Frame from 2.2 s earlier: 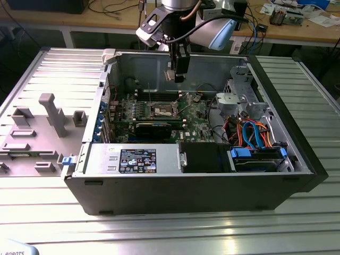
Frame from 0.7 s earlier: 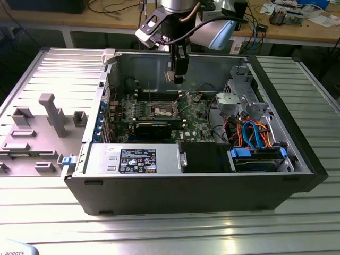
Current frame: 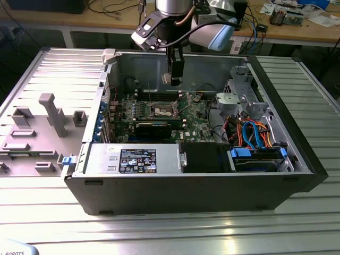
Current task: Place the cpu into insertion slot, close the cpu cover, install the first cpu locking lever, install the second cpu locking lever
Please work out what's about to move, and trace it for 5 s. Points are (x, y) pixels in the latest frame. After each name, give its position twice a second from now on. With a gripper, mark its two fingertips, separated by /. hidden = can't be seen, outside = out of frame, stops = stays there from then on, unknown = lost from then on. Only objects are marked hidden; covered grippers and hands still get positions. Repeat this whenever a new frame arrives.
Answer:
silver CPU chip: (172, 78) (171, 79) (171, 79) (171, 80) (171, 81) (170, 83) (170, 83) (170, 84) (170, 85) stops
gripper: (174, 85)/(172, 75) (174, 85)/(172, 75) (174, 86)/(172, 75) (174, 86)/(172, 75) (174, 87)/(172, 77) (173, 89)/(171, 79) (173, 89)/(171, 79) (173, 90)/(171, 80) (173, 91)/(171, 81) stops

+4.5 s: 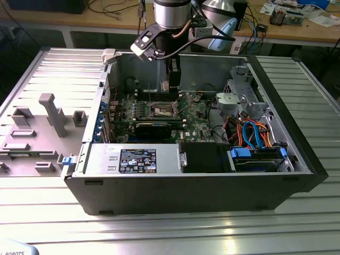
silver CPU chip: (170, 86) (170, 86) (170, 87) (170, 87) (170, 87) (170, 89) (170, 90) (170, 91) stops

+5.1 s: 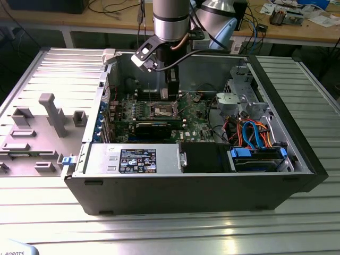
silver CPU chip: (169, 94) (169, 94) (169, 95) (169, 95) (168, 96) (168, 98) stops
gripper: (172, 100)/(171, 89) (172, 100)/(170, 90) (172, 100)/(170, 90) (171, 100)/(170, 90) (171, 102)/(170, 92) (170, 104)/(169, 94) stops

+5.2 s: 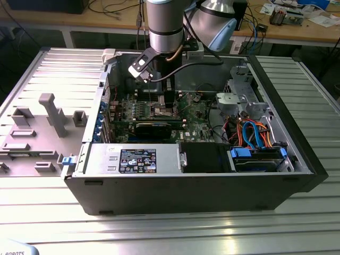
silver CPU chip: (166, 101) (166, 101) (166, 101) (166, 102) (165, 104) (164, 105) (163, 107) stops
gripper: (169, 107)/(168, 97) (169, 107)/(168, 97) (169, 107)/(168, 97) (169, 107)/(168, 97) (167, 109)/(166, 99) (167, 111)/(166, 101) (165, 112)/(165, 102) (164, 114)/(164, 104) stops

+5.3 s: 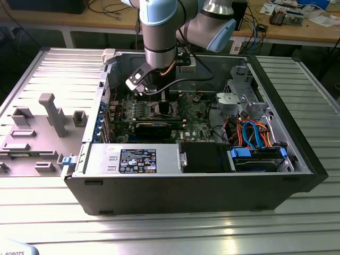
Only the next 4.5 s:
gripper: (165, 116)/(164, 106) (165, 116)/(164, 106) (165, 116)/(164, 105) (165, 116)/(164, 105) (165, 115)/(164, 103) (165, 113)/(164, 101) (165, 110)/(164, 101) (165, 108)/(164, 104) stops

